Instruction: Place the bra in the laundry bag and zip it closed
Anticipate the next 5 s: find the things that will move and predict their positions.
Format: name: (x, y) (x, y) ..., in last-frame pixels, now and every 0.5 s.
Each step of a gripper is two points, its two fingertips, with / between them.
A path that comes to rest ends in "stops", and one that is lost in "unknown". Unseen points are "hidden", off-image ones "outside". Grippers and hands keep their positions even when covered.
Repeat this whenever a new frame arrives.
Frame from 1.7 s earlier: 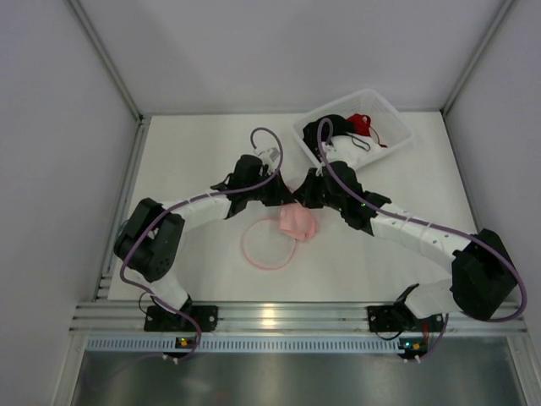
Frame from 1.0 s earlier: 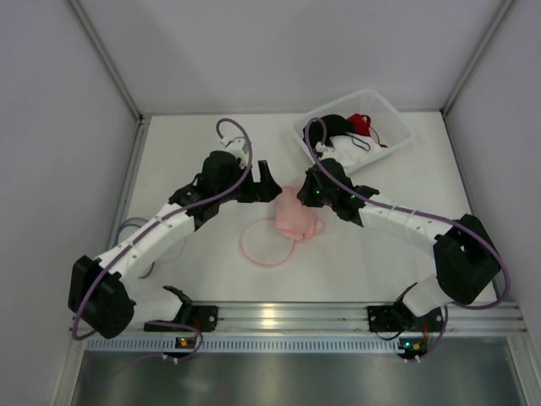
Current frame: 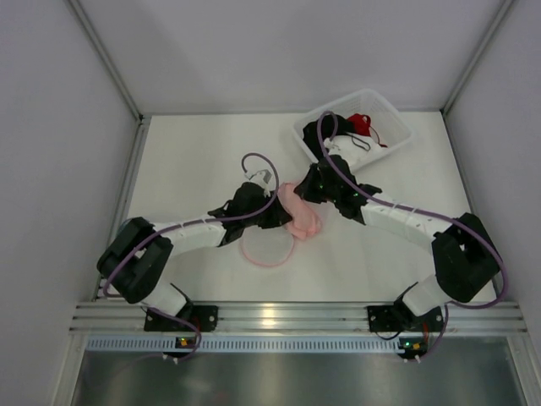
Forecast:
pink bra: (299, 211) (303, 206) (303, 206) (304, 208) (309, 214) (313, 219) (315, 220) (315, 220) (315, 220) (305, 203) (290, 201)
pink-trimmed mesh laundry bag: (283, 227) (292, 212) (292, 210) (292, 211) (299, 213) (303, 215) (305, 215) (306, 216) (307, 216) (296, 192) (279, 185)
robot's left gripper: (287, 218)/(292, 218) (298, 204)/(302, 203) (273, 192)/(294, 191) (260, 215)/(276, 210) (278, 205)/(295, 199) (291, 198)/(307, 193) (271, 195)/(291, 193) (236, 199)/(257, 192) (259, 203)/(270, 199) (260, 175)/(260, 175) (240, 147)/(240, 147)
robot's right gripper: (296, 190)/(296, 190) (296, 190)/(296, 190) (304, 194)/(304, 194) (301, 192)/(301, 192) (298, 194)/(298, 194) (298, 195)/(298, 195) (319, 200)/(319, 200) (324, 206)/(324, 206) (323, 206)/(323, 206) (326, 200)/(326, 200) (316, 199)/(316, 199)

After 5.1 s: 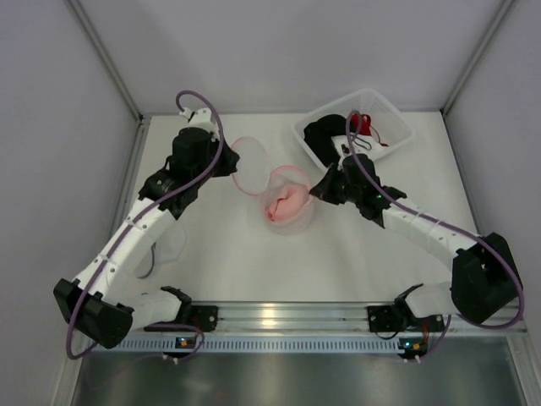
pink bra: (287, 203) (272, 200) (270, 198) (270, 194) (270, 193) (269, 194) (268, 196) (268, 198) (273, 197) (277, 196) (279, 196)
pink-trimmed mesh laundry bag: (275, 187) (264, 188) (260, 188) (258, 186) (257, 185) (256, 186) (259, 188) (261, 189) (273, 189) (282, 194) (283, 197)
robot's left gripper: (237, 155)/(237, 155) (222, 155)/(222, 155) (219, 170)/(219, 170) (217, 167)/(217, 167) (219, 169)/(219, 169) (216, 170)/(216, 170) (211, 169)/(211, 169) (216, 164)/(216, 164) (246, 155)/(246, 155) (245, 145)/(245, 145) (251, 147)/(251, 147)
robot's right gripper: (311, 191)/(311, 191) (298, 179)/(298, 179) (293, 170)/(293, 170) (293, 175)/(310, 178) (288, 197)/(302, 199) (288, 195)/(288, 195) (283, 194)/(285, 194) (289, 187)/(299, 187) (303, 195)/(303, 195) (308, 194)/(308, 194) (310, 198)/(310, 198)

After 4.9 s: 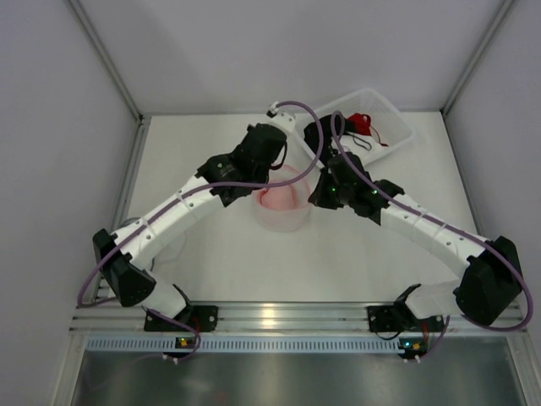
pink bra: (278, 195) (282, 200) (282, 206) (281, 207) (281, 207) (281, 207) (282, 208) (286, 208) stops
pink-trimmed mesh laundry bag: (282, 196) (285, 200) (282, 207) (281, 208) (281, 208) (281, 209) (282, 210) (285, 210) stops
robot's left gripper: (248, 145)/(248, 145) (266, 152)/(288, 167) (205, 137)/(239, 136) (227, 205)/(252, 196) (247, 197)/(265, 189) (234, 202)/(255, 194) (250, 208)/(265, 201) (262, 201)/(272, 197) (259, 196)/(270, 193) (257, 198)/(268, 195) (255, 200)/(270, 197)
robot's right gripper: (310, 199)/(310, 199) (311, 197)/(311, 197) (318, 200)/(318, 200) (317, 202)/(317, 202) (314, 203)/(314, 203) (314, 203)/(314, 203) (312, 204)/(312, 204) (312, 204)/(316, 205) (302, 183)/(315, 183) (291, 203)/(304, 202) (292, 208)/(311, 205)

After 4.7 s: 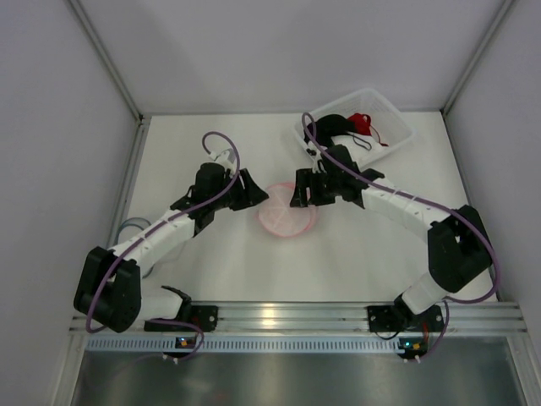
pink bra: (287, 209) (287, 211) (287, 212) (286, 208) (301, 199) (312, 196) (314, 195) (318, 195) stops
pink-trimmed mesh laundry bag: (287, 210) (287, 212) (287, 214) (284, 209) (300, 198) (308, 193) (310, 192) (314, 193) (314, 192) (316, 196) (318, 192)
robot's left gripper: (256, 199)/(268, 196) (256, 201)/(271, 198) (258, 204)/(272, 201) (256, 203)/(270, 200) (246, 190)/(266, 186) (255, 205)/(271, 200) (258, 203)/(274, 211) (275, 193)/(288, 204) (282, 194)/(282, 194) (274, 196)/(285, 207) (282, 204)/(290, 215)
robot's right gripper: (291, 204)/(308, 202) (291, 211)/(312, 209) (290, 217)/(307, 215) (301, 205)/(301, 205) (314, 195)/(314, 195) (317, 187)/(317, 187) (319, 184)/(319, 184) (320, 187)/(320, 187) (330, 187)/(330, 187) (335, 189)/(335, 189) (337, 185)/(337, 185)

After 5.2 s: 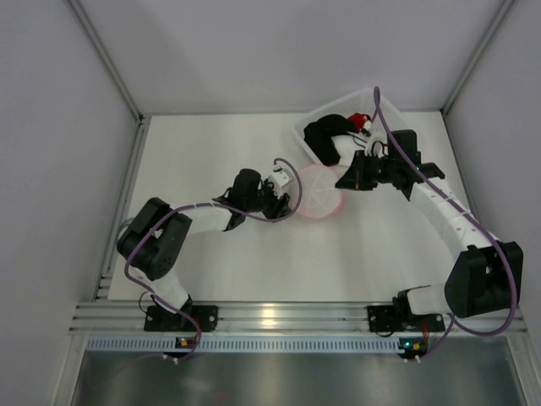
pink bra: (320, 195) (320, 194) (317, 192) (311, 196) (304, 202) (297, 206) (291, 210) (290, 212) (290, 214) stops
pink-trimmed mesh laundry bag: (319, 193) (319, 192) (315, 190) (313, 193) (307, 199) (300, 205) (293, 211) (291, 214) (290, 216) (289, 219) (288, 222)
robot's left gripper: (285, 202)/(292, 211) (295, 201)/(295, 201) (286, 199)/(286, 199) (276, 198)/(276, 198) (270, 202)/(270, 202) (266, 213)/(266, 213) (263, 221)/(263, 221) stops
robot's right gripper: (337, 185)/(337, 185) (338, 185)/(338, 185) (338, 180)/(338, 180) (341, 177)/(341, 177) (334, 186)/(334, 186) (317, 203)/(326, 205) (298, 176)/(314, 168) (259, 190)/(268, 173) (254, 204)/(260, 189) (259, 201)/(263, 193) (259, 199)/(265, 191)

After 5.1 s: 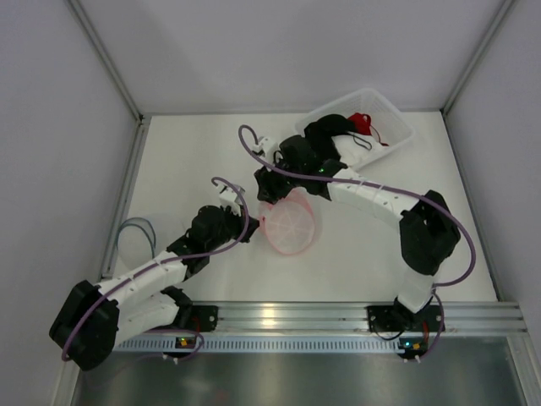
pink-trimmed mesh laundry bag: (288, 222) (288, 223) (287, 223) (286, 226) (283, 228) (281, 230) stops
robot's right gripper: (258, 198)/(265, 189) (262, 209)/(266, 200) (261, 213)/(265, 198) (266, 213)/(267, 202) (266, 217)/(267, 208) (265, 223)/(266, 209) (260, 222)/(261, 209) (256, 217)/(257, 211) (256, 207)/(256, 206) (262, 202)/(267, 192) (259, 211)/(263, 201)

